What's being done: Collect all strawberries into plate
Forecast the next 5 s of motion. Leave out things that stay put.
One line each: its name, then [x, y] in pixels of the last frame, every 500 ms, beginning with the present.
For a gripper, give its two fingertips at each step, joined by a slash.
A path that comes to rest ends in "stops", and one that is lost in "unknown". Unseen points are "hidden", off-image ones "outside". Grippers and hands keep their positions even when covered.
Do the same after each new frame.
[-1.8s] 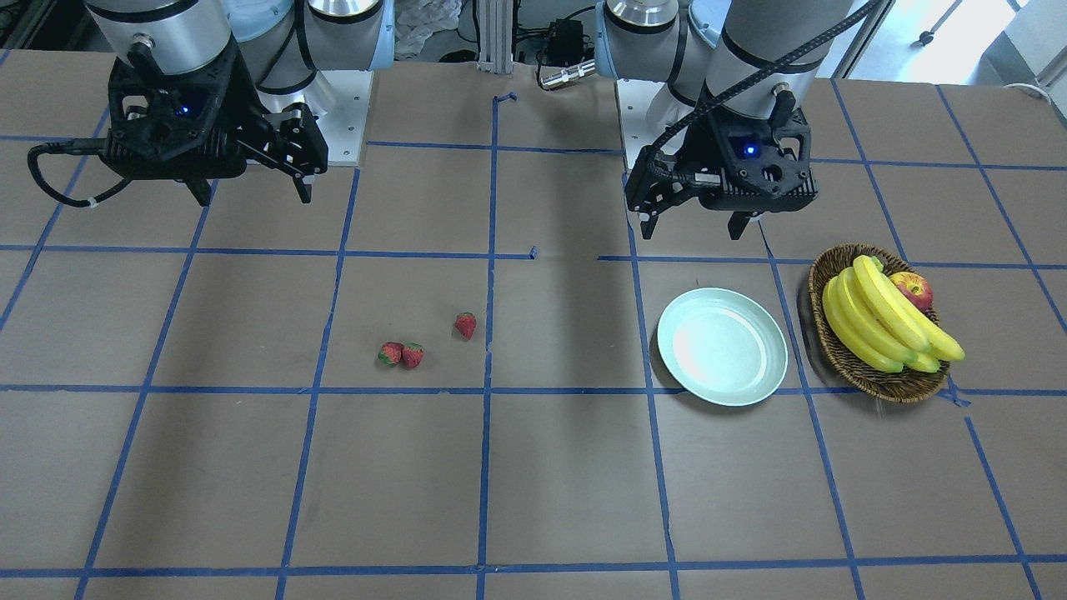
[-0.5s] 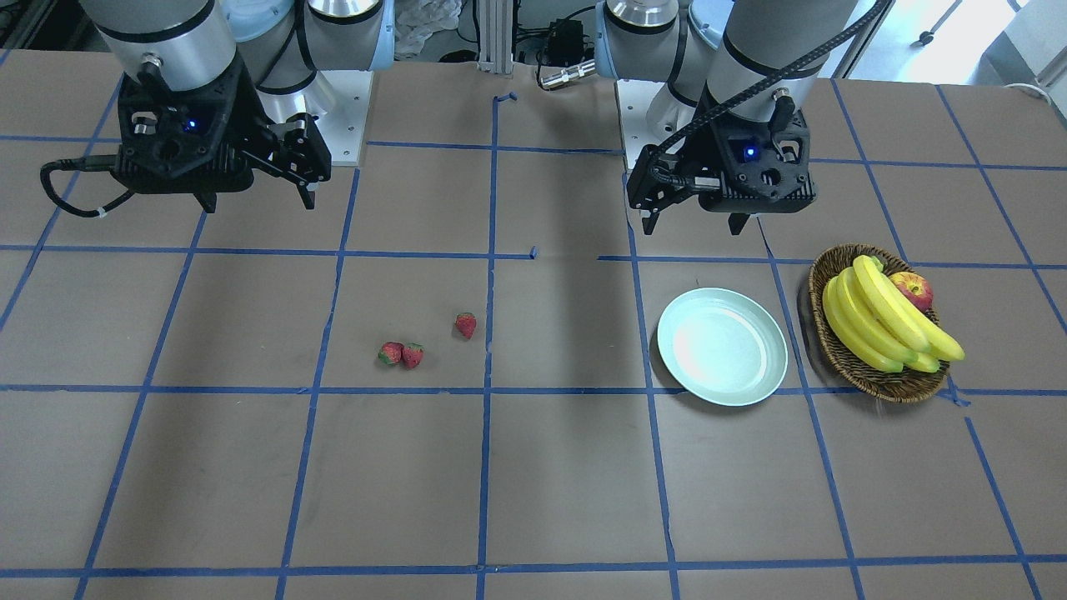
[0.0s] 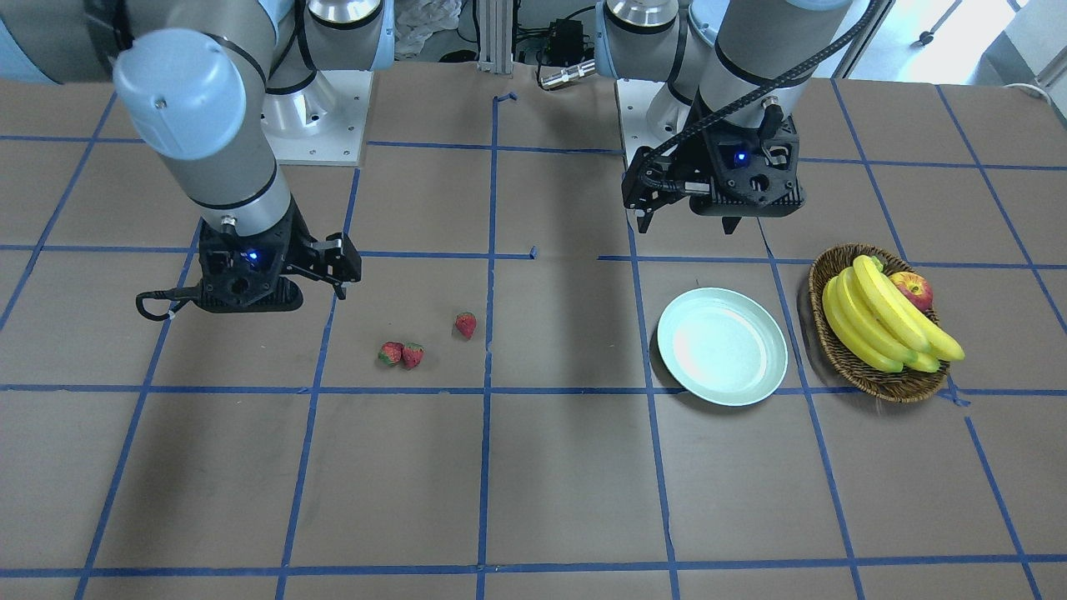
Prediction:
strawberry with green cap: [390, 353] [390, 353] [390, 353] [390, 353] [390, 353] [390, 353] [390, 353] [390, 353] [404, 354] [450, 356] [493, 359]
robot's right gripper: [339, 292]/[263, 295] [376, 338]/[313, 338] [391, 351]/[338, 340] [370, 362]/[328, 327] [390, 365]/[358, 323] [406, 367]/[376, 329] [403, 367]/[381, 339] [397, 366]/[385, 351] [395, 370]/[383, 356] [484, 350]/[466, 341] [549, 314]/[530, 309]

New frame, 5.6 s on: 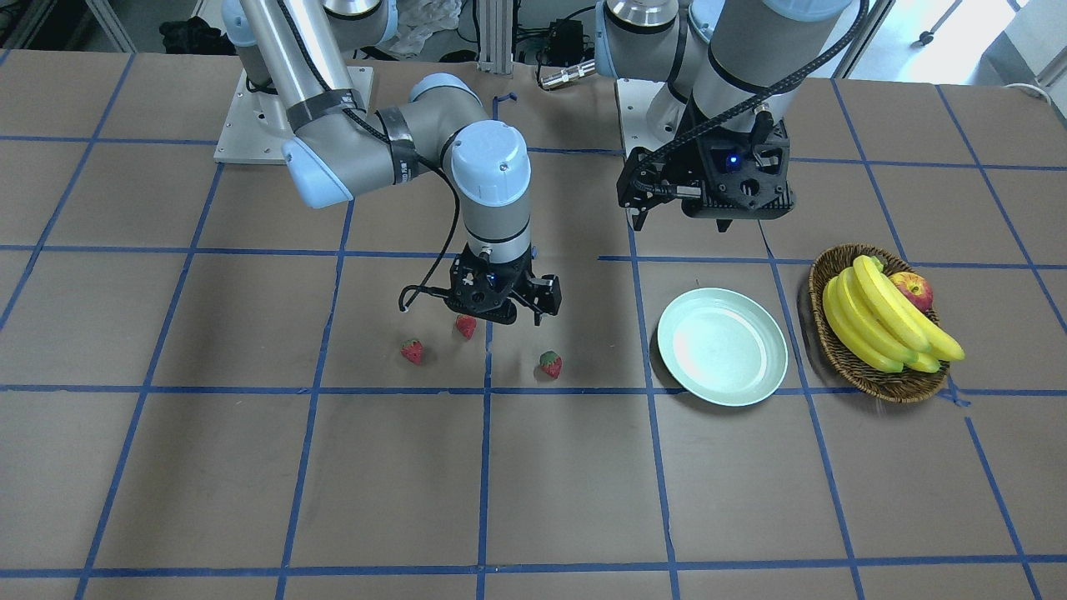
red strawberry: [412, 352] [412, 352] [412, 352] [425, 348] [478, 334] [521, 323] [542, 319] stops
robot's right gripper: [535, 322]/[480, 308] [468, 345]/[414, 325] [445, 352]/[394, 330] [422, 354]/[398, 343] [461, 356]/[442, 349] [540, 315]/[521, 313] [549, 316]/[512, 311] [508, 321]/[453, 309] [497, 334]/[444, 322] [479, 335]/[453, 329] [482, 335]/[463, 331]

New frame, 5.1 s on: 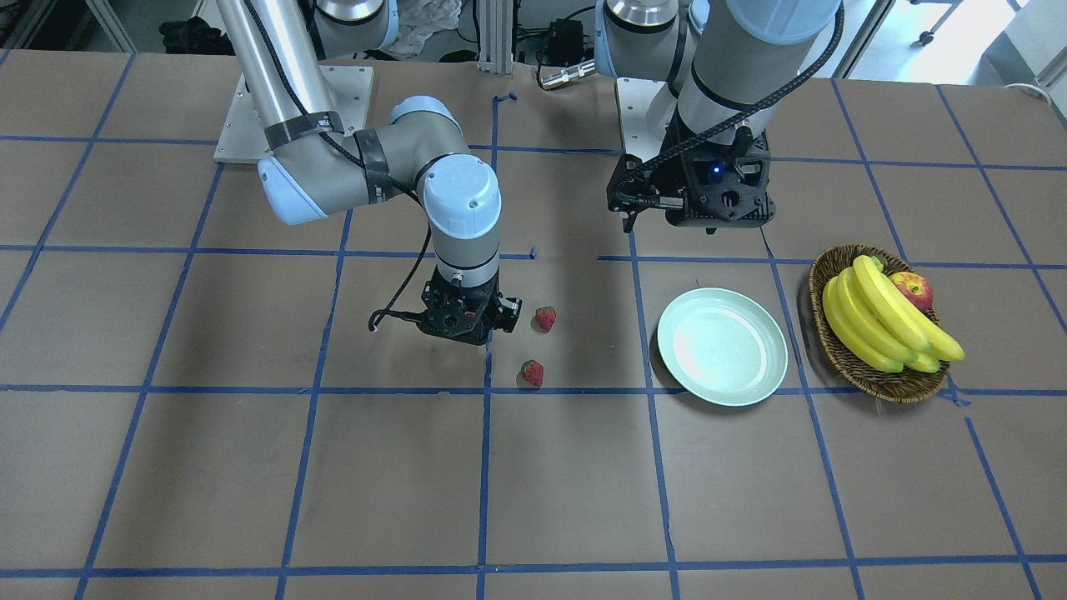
robot's left gripper: [705, 230]/[630, 228] [709, 224]/[633, 222] [710, 220]/[634, 218] [710, 220]/[634, 218] [711, 220]/[635, 218] [715, 220]/[638, 218] [724, 221]/[647, 220] [721, 222]/[645, 222] [715, 227]/[639, 227] [688, 254]/[616, 254] [636, 309]/[576, 311]
robot's right gripper: [489, 331]/[470, 327] [565, 293]/[545, 293] [588, 321]/[568, 320] [599, 321]/[549, 318] [522, 299]/[462, 287] [434, 286]/[371, 267] [361, 259]/[289, 245] [342, 198]/[260, 196] [324, 218]/[236, 216] [310, 224]/[221, 219] [313, 224]/[224, 219]

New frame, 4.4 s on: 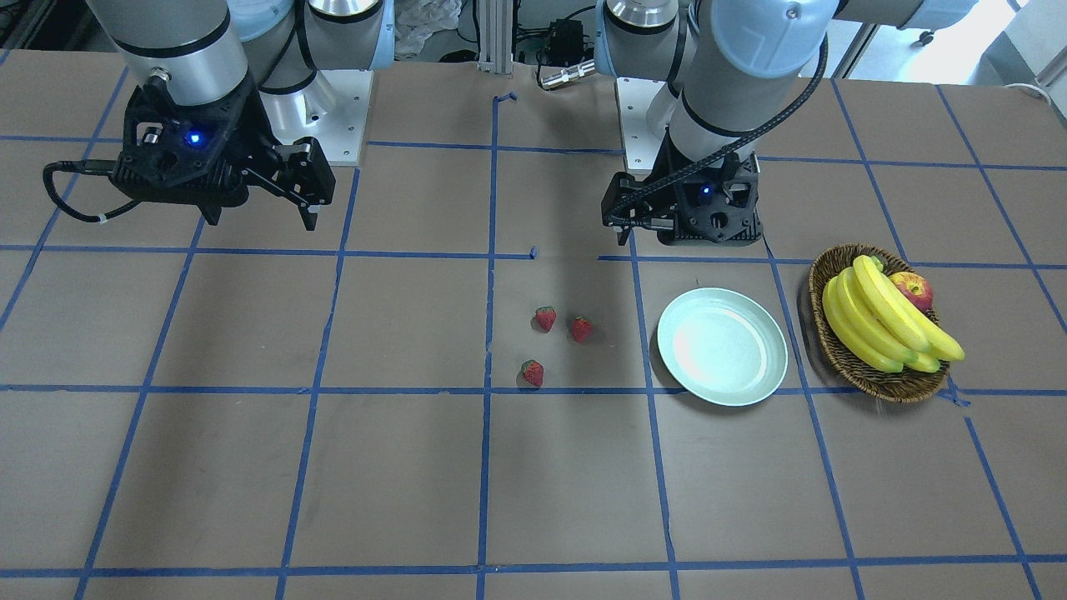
red strawberry: [580, 328] [580, 328] [580, 328] [580, 328] hidden hidden hidden [683, 334] [681, 335] [679, 337] hidden
robot's left gripper: [697, 243]/[624, 243] [641, 301]/[579, 303] [620, 335]/[562, 341] [610, 342]/[561, 346] [593, 345]/[575, 347] [624, 340]/[605, 341] [708, 336]/[688, 336] [705, 338]/[661, 339] [612, 332]/[554, 336] [575, 326]/[521, 330] [556, 333]/[535, 334]

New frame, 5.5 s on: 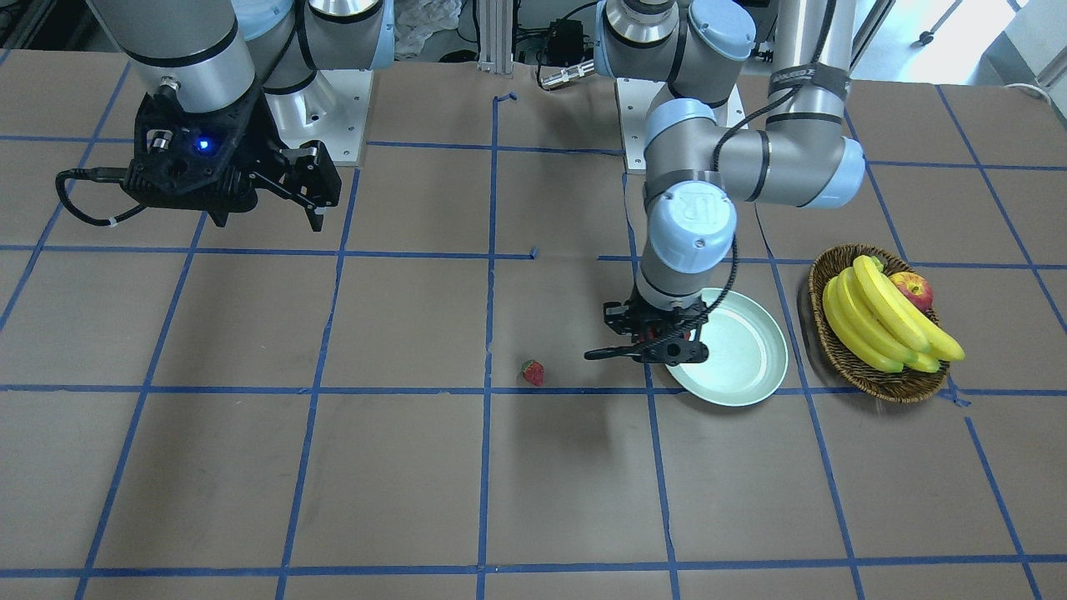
strawberry with green cap: [532, 373] [532, 373] [532, 373] [532, 373] [532, 373] hidden hidden hidden [709, 365] stops
robot's left gripper: [649, 346]/[629, 347] [713, 338]/[693, 338] [680, 347]/[624, 349] [590, 366]/[531, 375] [557, 382]/[507, 391] [551, 390]/[531, 393] [671, 386]/[650, 387] [731, 353]/[709, 352] [709, 340]/[647, 340] [669, 285]/[593, 285] [699, 244]/[618, 244]

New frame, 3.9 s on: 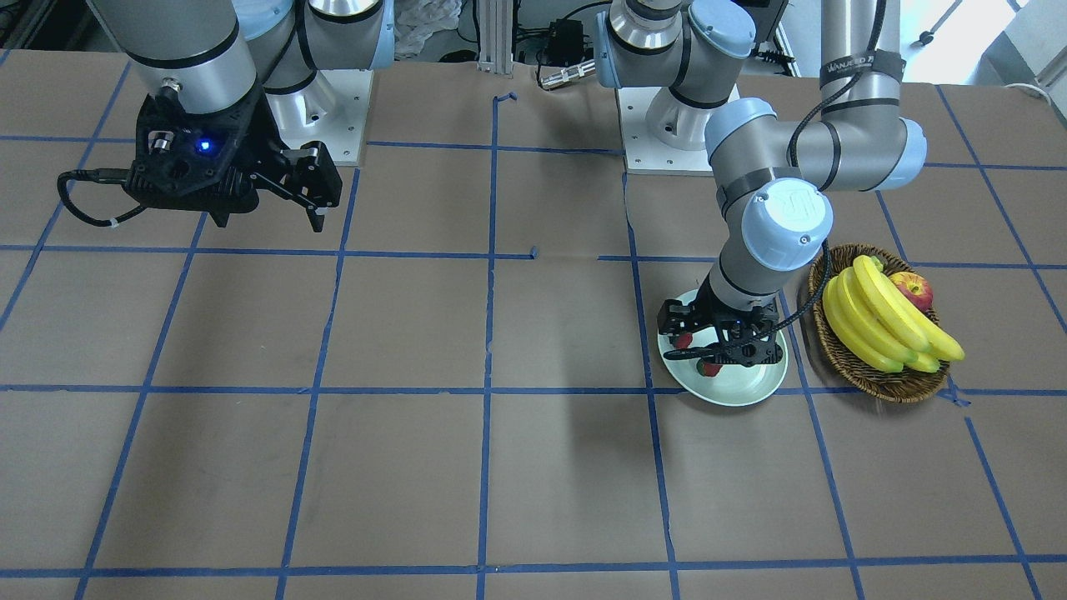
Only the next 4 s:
robot's left gripper: [723, 347]/[674, 347] [670, 307]/[597, 306] [686, 245]/[604, 244] [734, 244]/[653, 246] stops

